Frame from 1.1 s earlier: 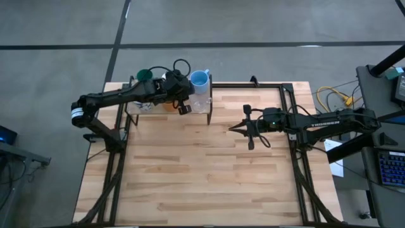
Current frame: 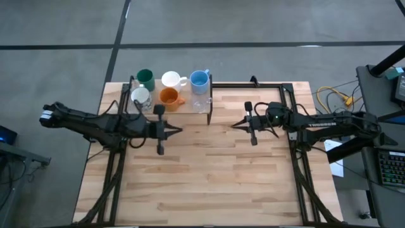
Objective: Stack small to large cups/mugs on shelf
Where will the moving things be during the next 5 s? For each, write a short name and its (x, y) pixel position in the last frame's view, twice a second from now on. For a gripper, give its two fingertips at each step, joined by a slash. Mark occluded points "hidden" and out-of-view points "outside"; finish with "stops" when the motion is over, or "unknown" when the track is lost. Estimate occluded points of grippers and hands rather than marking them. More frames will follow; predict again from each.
robot's left gripper: (183, 128)/(183, 128) (168, 130)/(168, 130) (155, 148)/(155, 148) (151, 153)/(151, 153) (150, 159)/(150, 159) stops
robot's right gripper: (230, 127)/(230, 127) (234, 122)/(234, 122) (244, 119)/(244, 119) (248, 120)/(248, 120) (252, 122)/(252, 122) (254, 121)/(254, 121) (259, 124)/(259, 124) (257, 124)/(257, 124) (255, 132)/(255, 132) stops

